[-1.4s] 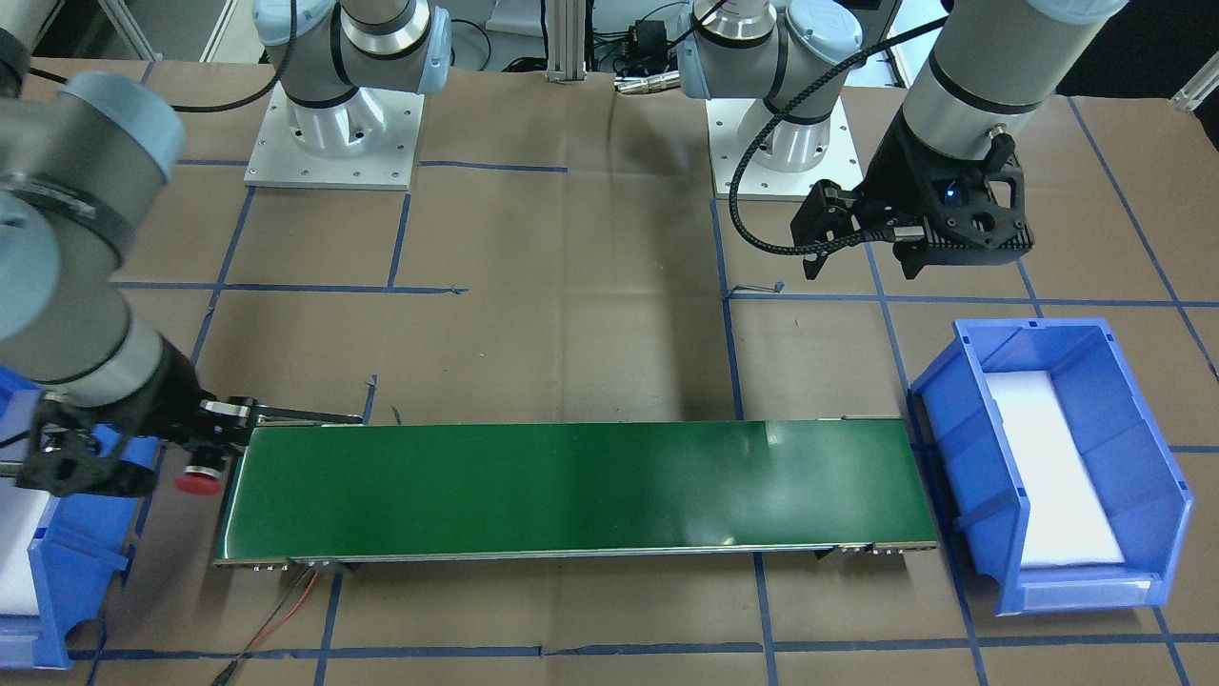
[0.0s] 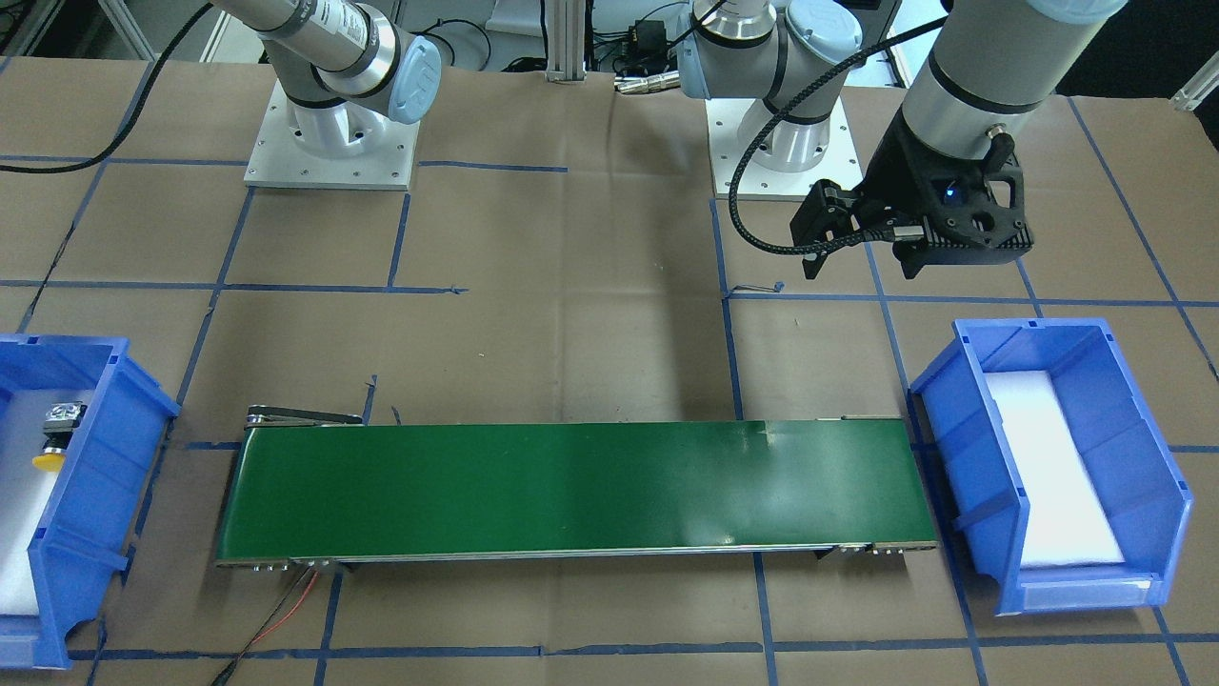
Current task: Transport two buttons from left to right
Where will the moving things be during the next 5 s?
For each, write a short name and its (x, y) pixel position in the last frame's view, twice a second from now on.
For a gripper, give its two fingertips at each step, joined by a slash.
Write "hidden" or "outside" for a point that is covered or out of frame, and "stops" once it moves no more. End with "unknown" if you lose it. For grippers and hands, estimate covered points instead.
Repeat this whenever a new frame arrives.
robot's right gripper: outside (12, 536)/outside (27, 537)/outside (35, 542)/outside (21, 535)/outside outside (90, 344)/outside (333, 275)/(241, 264) (391, 255)/(299, 250) stops

